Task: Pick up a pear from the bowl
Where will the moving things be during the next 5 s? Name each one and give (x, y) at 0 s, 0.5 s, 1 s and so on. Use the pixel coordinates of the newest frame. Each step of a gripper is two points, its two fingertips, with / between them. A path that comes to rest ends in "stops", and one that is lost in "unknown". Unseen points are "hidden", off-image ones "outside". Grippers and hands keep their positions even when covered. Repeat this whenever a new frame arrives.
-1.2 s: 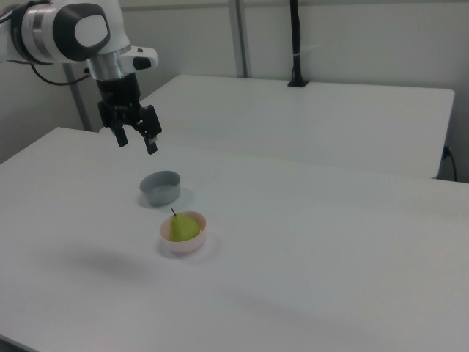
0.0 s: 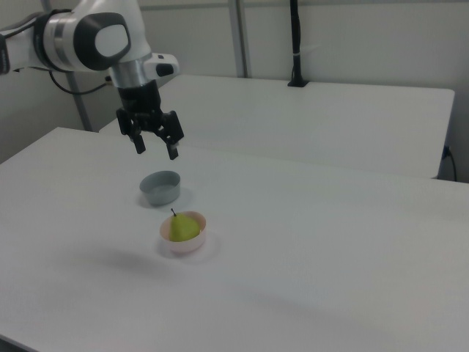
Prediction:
green pear: (184, 229) (184, 229) (184, 229) (184, 229) (183, 229) (182, 229) (182, 229) (177, 208) (196, 204) (231, 212) (264, 222)
gripper: (174, 158)/(144, 153) (188, 188)/(155, 185) (198, 214)/(165, 211) (200, 223)/(169, 221) (197, 229)/(168, 227) (196, 232)/(169, 230) (196, 231)/(172, 230) (191, 215)/(167, 214) (191, 189)/(166, 187) (249, 200)/(222, 197) (279, 224)/(251, 220)

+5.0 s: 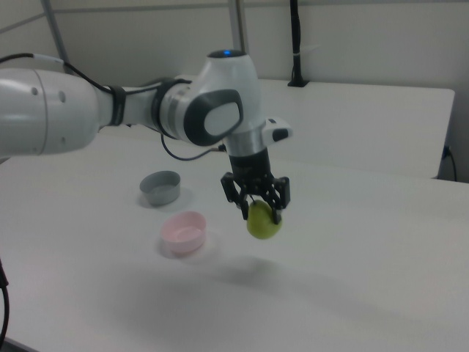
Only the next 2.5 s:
green pear: (264, 220) (274, 246) (277, 255) stops
gripper: (277, 222)/(250, 218) (290, 254)/(263, 250) (292, 257)/(260, 252) (294, 230)/(260, 224) (236, 182)/(205, 177) (173, 157)/(144, 153)

